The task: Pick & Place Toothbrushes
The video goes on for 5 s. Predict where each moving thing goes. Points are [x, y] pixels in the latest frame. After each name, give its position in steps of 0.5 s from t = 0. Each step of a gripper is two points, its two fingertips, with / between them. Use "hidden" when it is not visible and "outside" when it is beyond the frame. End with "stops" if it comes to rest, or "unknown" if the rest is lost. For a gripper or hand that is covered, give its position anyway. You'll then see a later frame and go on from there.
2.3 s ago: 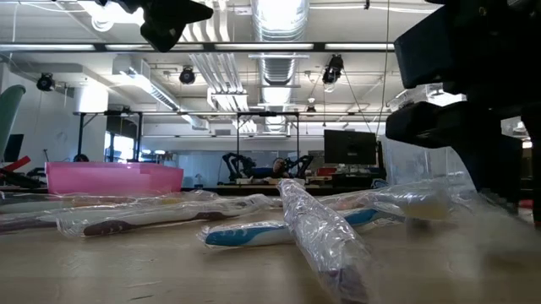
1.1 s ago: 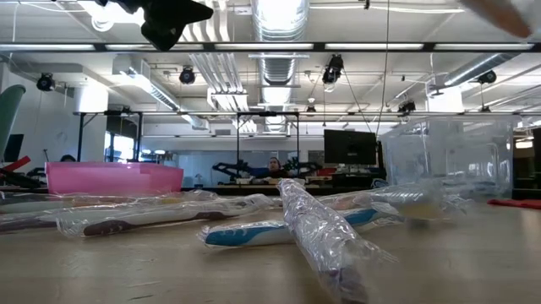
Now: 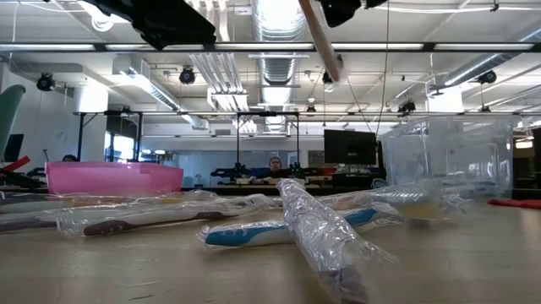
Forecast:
wrapped orange toothbrush: [314, 28] [299, 8] [297, 4] [297, 4] [298, 6] [251, 9] [204, 13] [171, 20] [165, 36] [154, 62] [155, 93]
robot's left gripper: [213, 40]/[213, 31] [224, 28]/[224, 19] [268, 3]/outside outside outside outside [198, 11]/[199, 10] [179, 27]/[180, 27] [168, 46]/[169, 46] [153, 73]/[155, 73] [153, 101]/[155, 100]

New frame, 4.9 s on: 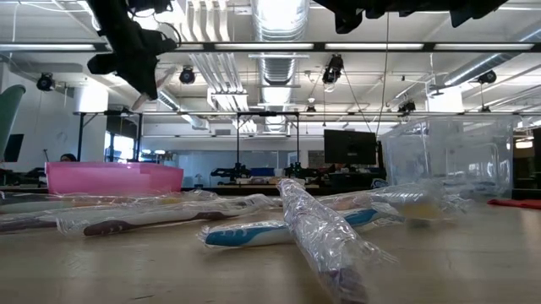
wrapped orange toothbrush: [152, 89] [145, 110] [145, 134] [147, 145] [148, 147] [148, 149] hidden hidden hidden hidden hidden
robot's left gripper: [150, 97]/[153, 96] [146, 113]/[149, 113] [141, 140]/[144, 139] [140, 151]/[143, 150] [139, 151]/[143, 151] [139, 151]/[144, 151] [135, 151]/[147, 151] [128, 140]/[139, 139] [145, 112]/[154, 109] [198, 54]/[204, 45] [221, 28]/[220, 15]

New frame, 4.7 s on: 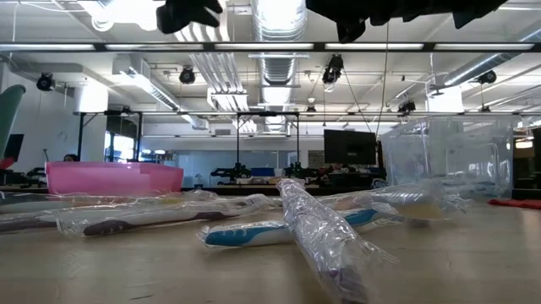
wrapped dark purple toothbrush: [232, 200] [232, 200] [232, 200] [232, 200] [232, 200] [232, 201] [227, 192] [214, 145] [222, 78] [266, 33] [276, 20]
robot's left gripper: [214, 28]/[217, 16] [228, 57]/[226, 48] [230, 130]/[224, 128] [236, 171]/[230, 172] [239, 188]/[234, 190] [236, 207]/[231, 209] [231, 201]/[229, 202] [194, 141]/[193, 142] [203, 78]/[201, 79] [253, 15]/[252, 17] [271, 4]/[269, 5]
robot's right gripper: outside/[307, 1] outside/[318, 0] outside/[319, 5] outside/[331, 2] outside/[331, 6] outside/[333, 2] outside [338, 1]/[336, 4] [339, 4]/[338, 7] [338, 6]/[338, 6] [325, 1]/[324, 2]

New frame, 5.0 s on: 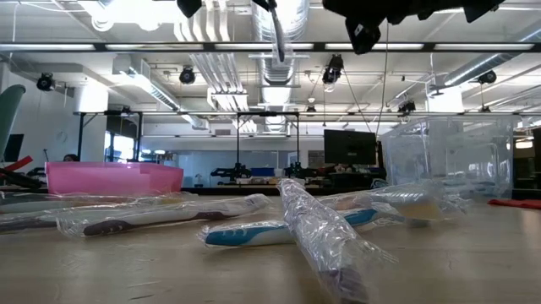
wrapped dark purple toothbrush: [276, 20] [276, 13] [288, 12] [304, 10] [307, 15] [310, 21] [309, 29] [307, 39] [318, 37] [338, 30] [357, 22]
robot's left gripper: [271, 4]/[269, 5] outside outside outside outside outside outside outside/[281, 4] [265, 74]/[265, 77] [291, 15]/[288, 10] outside
robot's right gripper: [325, 1]/[324, 2] [308, 6]/[306, 21] outside/[298, 20] [295, 3]/[294, 20] [292, 7]/[292, 14] [292, 10]/[292, 13] [293, 20]/[293, 22] [301, 56]/[302, 57] [307, 44]/[308, 45] [299, 8]/[300, 9] [334, 48]/[335, 49]

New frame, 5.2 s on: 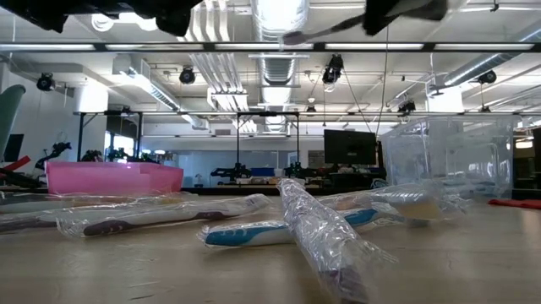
robot's left gripper: outside outside [210, 0]/outside [207, 19]/[202, 10] [207, 19]/[202, 10] [207, 19]/[202, 11] [206, 19]/[201, 10] [206, 19]/[201, 10] [206, 19]/[201, 10] [195, 55]/[190, 47] [189, 68]/[185, 60]
robot's right gripper: [369, 32]/[370, 34] outside outside outside outside outside outside outside outside [462, 35]/[463, 38] [436, 75]/[434, 75]

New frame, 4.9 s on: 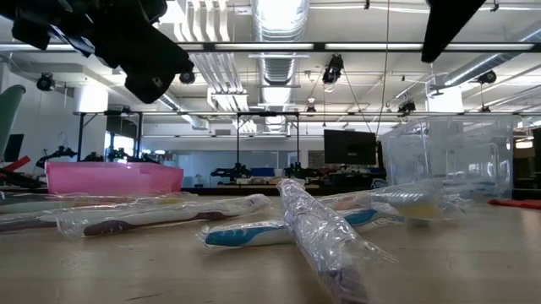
wrapped blue toothbrush with yellow bristles: [413, 200] [413, 200] [413, 200] [413, 200] [411, 195] [427, 177] [357, 88] hidden hidden hidden hidden
robot's left gripper: [189, 68]/[185, 60] [197, 73]/[194, 66] [203, 82]/[201, 75] [203, 90]/[201, 83] [202, 90]/[201, 83] [202, 90]/[200, 84] [199, 88]/[198, 80] [206, 17]/[204, 0] outside outside outside
robot's right gripper: [431, 61]/[430, 62] [470, 136]/[453, 135] [458, 173]/[429, 171] [457, 215]/[432, 208] [443, 216]/[434, 214] [471, 167]/[468, 166] [434, 96]/[432, 96] [382, 14]/[379, 15] outside outside outside

